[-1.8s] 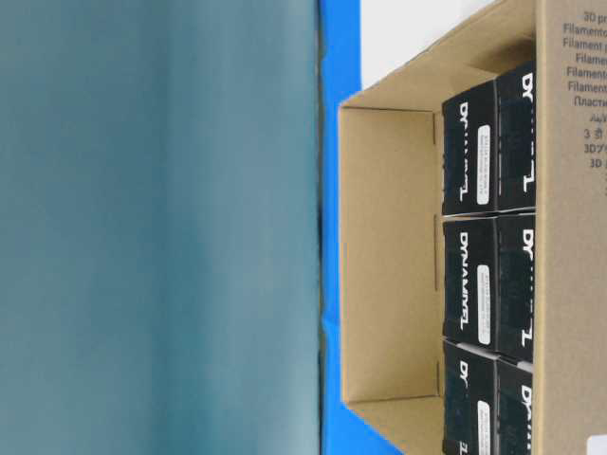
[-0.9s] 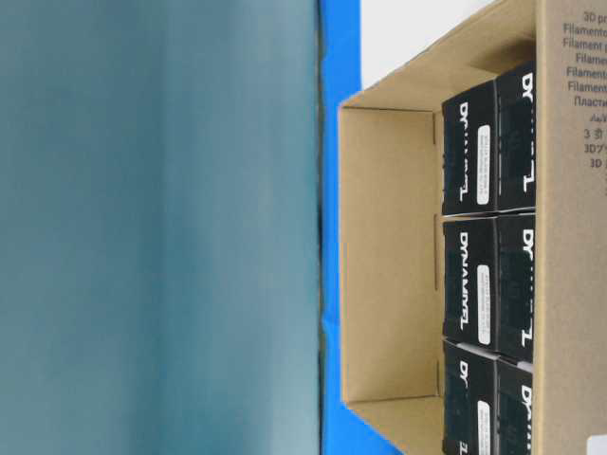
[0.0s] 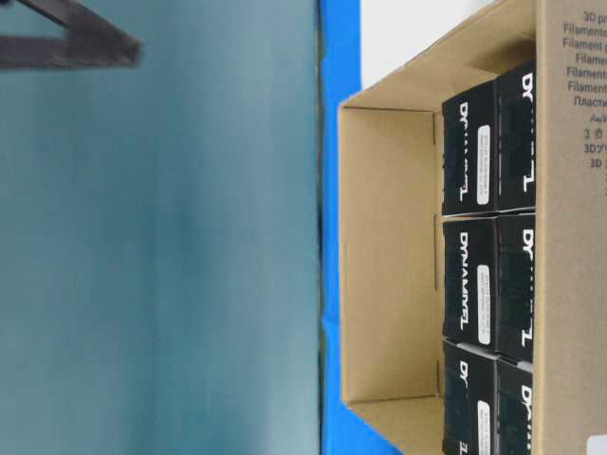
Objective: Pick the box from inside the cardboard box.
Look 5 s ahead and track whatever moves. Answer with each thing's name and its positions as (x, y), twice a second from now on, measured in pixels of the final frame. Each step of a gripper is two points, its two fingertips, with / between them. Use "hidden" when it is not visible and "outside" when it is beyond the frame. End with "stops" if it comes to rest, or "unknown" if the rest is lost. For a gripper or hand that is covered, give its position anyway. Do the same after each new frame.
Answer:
black Dynamixel box: (482, 150) (482, 150) (482, 150) (482, 150) (482, 150) (480, 151) (475, 155) (465, 159) (452, 162) (448, 154) (447, 147)
black robot gripper: (139, 52)/(136, 55) (232, 120)/(228, 123) (300, 154)/(295, 158) (370, 179)/(364, 182) (444, 163)/(437, 166) (484, 157)/(476, 160) (475, 163)/(468, 165) (455, 167)/(450, 170) (431, 169)/(427, 172) (330, 165)/(324, 168) outside

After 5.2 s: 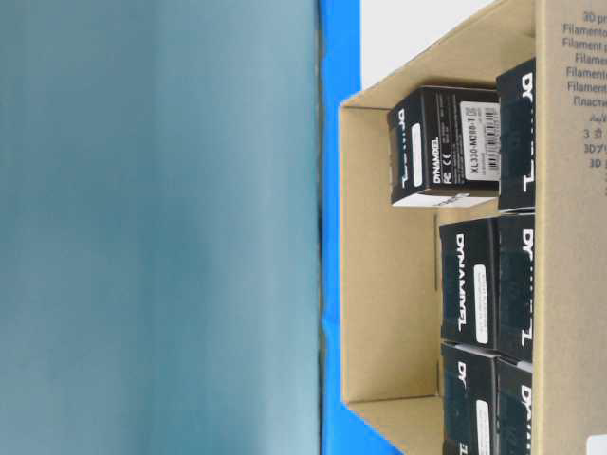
black Dynamixel box: (447, 147) (447, 147) (447, 147) (447, 147) (435, 150) (406, 158) (376, 166) (171, 115) (128, 41) (102, 8) (181, 0)
black robot gripper: outside outside (244, 126)/(237, 136) (332, 132)/(307, 150) (399, 141)/(363, 163) (394, 151)/(364, 168) (390, 160)/(365, 173) (182, 110)/(162, 129) (140, 33)/(121, 57) (113, 5)/(96, 13) (193, 0)/(174, 1)

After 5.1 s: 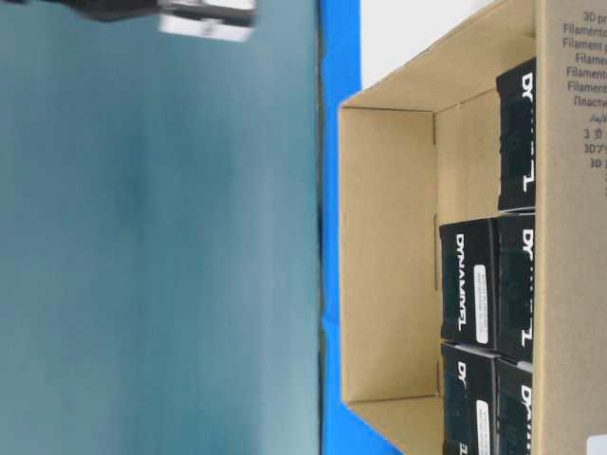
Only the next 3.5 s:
black Dynamixel box: (209, 0) (342, 6) (405, 14) (412, 16) stops
black robot gripper: (221, 0)/(201, 2) (360, 0)/(331, 17) (427, 2)/(384, 29) (401, 5)/(357, 34) (321, 7)/(292, 35) (252, 9)/(235, 33) (220, 5)/(205, 22) (188, 1)/(176, 10)

